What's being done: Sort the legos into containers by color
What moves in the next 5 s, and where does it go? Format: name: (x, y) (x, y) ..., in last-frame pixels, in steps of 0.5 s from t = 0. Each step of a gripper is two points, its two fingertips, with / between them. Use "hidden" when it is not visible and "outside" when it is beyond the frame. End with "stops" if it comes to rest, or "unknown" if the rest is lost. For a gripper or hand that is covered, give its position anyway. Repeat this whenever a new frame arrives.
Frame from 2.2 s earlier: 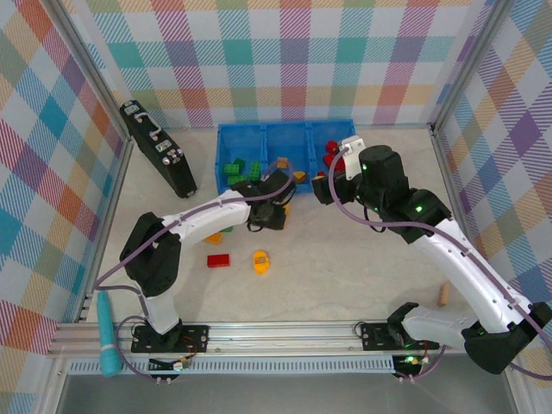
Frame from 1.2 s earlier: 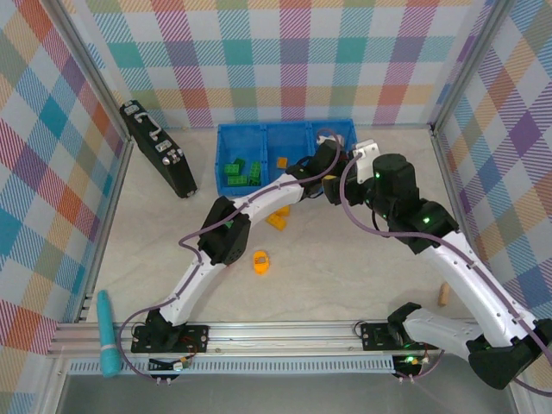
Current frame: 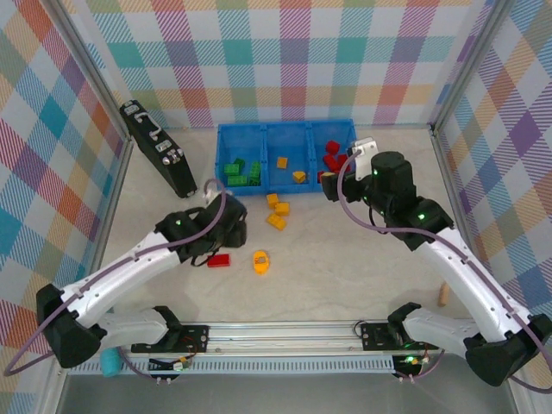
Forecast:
long red lego brick: (218, 260) hidden hidden hidden hidden hidden hidden hidden hidden (337, 176) hidden
robot's left gripper: (217, 228)/(239, 229) (194, 261)/(224, 257) (202, 261)/(230, 257) (206, 261)/(231, 258) (211, 261)/(231, 259) (271, 216)/(290, 216) (330, 185)/(347, 185) (330, 170)/(347, 165) (331, 158)/(351, 150) (319, 139)/(339, 130) (232, 109)/(254, 101)
robot's right gripper: (328, 174)/(362, 163) (321, 171)/(354, 161) (320, 170)/(353, 160) (317, 171)/(349, 160) (321, 167)/(354, 157) (326, 161)/(360, 152) (338, 155)/(373, 146) (338, 161)/(373, 152) (338, 162)/(373, 153) (340, 182)/(372, 175) (300, 213)/(320, 200)

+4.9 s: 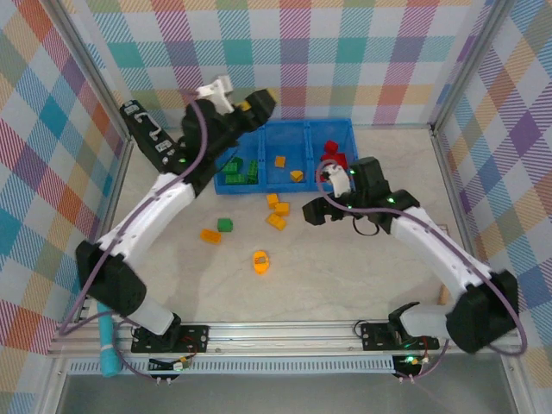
small yellow lego brick: (282, 209) (282, 209) (282, 209) (281, 209) (281, 198) (281, 176) (282, 160) hidden hidden hidden hidden
robot's left gripper: (254, 102)/(272, 93) (170, 158)/(208, 166) (169, 177)/(206, 189) (165, 176)/(202, 187) (158, 177)/(197, 187) (153, 176)/(192, 184) (148, 178)/(189, 185) (144, 178)/(185, 185) stops
robot's right gripper: (305, 210)/(328, 200) (293, 218)/(299, 193) (286, 214)/(286, 192) (284, 216)/(283, 203) (286, 211)/(285, 203) (290, 165)/(292, 157) (288, 167)/(292, 156) (279, 167)/(298, 147) (261, 196)/(285, 194) (263, 201)/(283, 195) (265, 203)/(277, 199)

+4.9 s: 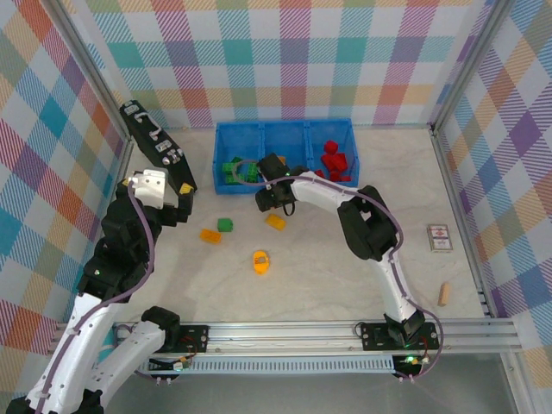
long yellow lego brick: (275, 222) (275, 222) (275, 222) (275, 222) (275, 222) (275, 222) (275, 222) hidden (279, 194) (281, 167) (279, 174)
robot's right gripper: (264, 204)/(279, 198) (272, 201)/(280, 197) (279, 159)/(288, 154) (281, 165)/(291, 160) (278, 182)/(292, 170) (277, 224)/(288, 207) (273, 228)/(282, 213) (272, 225)/(276, 219) (277, 191)/(281, 185) (279, 178)/(285, 169) (274, 180)/(289, 169)

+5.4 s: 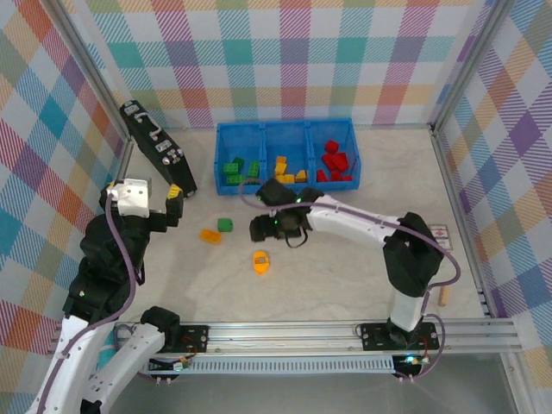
rounded yellow lego piece: (260, 261) (263, 262) (272, 259) (289, 172) (288, 168) stops
robot's left gripper: (128, 181)/(172, 185) (122, 182)/(168, 186) (121, 182)/(167, 186) (125, 180)/(170, 184) (131, 179)/(175, 186) (123, 180)/(169, 187) (117, 181)/(164, 188) (107, 188)/(156, 193) (102, 189)/(152, 194) (99, 190)/(149, 193) (148, 179)/(189, 187)
robot's right gripper: (258, 235)/(282, 232) (252, 263)/(276, 261) (265, 256)/(277, 254) (281, 164)/(292, 159) (281, 166)/(292, 159) (275, 167)/(291, 153) (205, 233)/(208, 210) (200, 241)/(203, 218) (205, 239)/(206, 228) (215, 217)/(217, 209) (276, 145)/(281, 139)

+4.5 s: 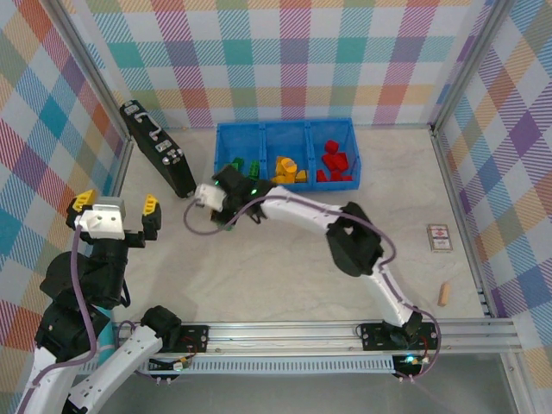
small green lego brick: (225, 223) (225, 223) (225, 223) hidden hidden (226, 223) hidden hidden (240, 179) stops
robot's left gripper: (98, 190)/(149, 193) (149, 179)/(190, 188) (185, 205)/(219, 210) (198, 223)/(229, 225) (211, 220)/(233, 221) (219, 221)/(230, 221) (226, 182)/(238, 182) (233, 167)/(244, 167) (230, 169)/(249, 168) (219, 137)/(242, 137) (177, 214)/(209, 213)
robot's right gripper: (215, 215)/(218, 207) (276, 146)/(281, 139) (275, 149)/(281, 141) (278, 149)/(287, 138) (276, 148)/(286, 136) (292, 136)/(305, 122) (337, 177)/(357, 169) (345, 200)/(366, 194) (340, 211)/(366, 205) (341, 205)/(372, 199) (358, 199)/(389, 198)

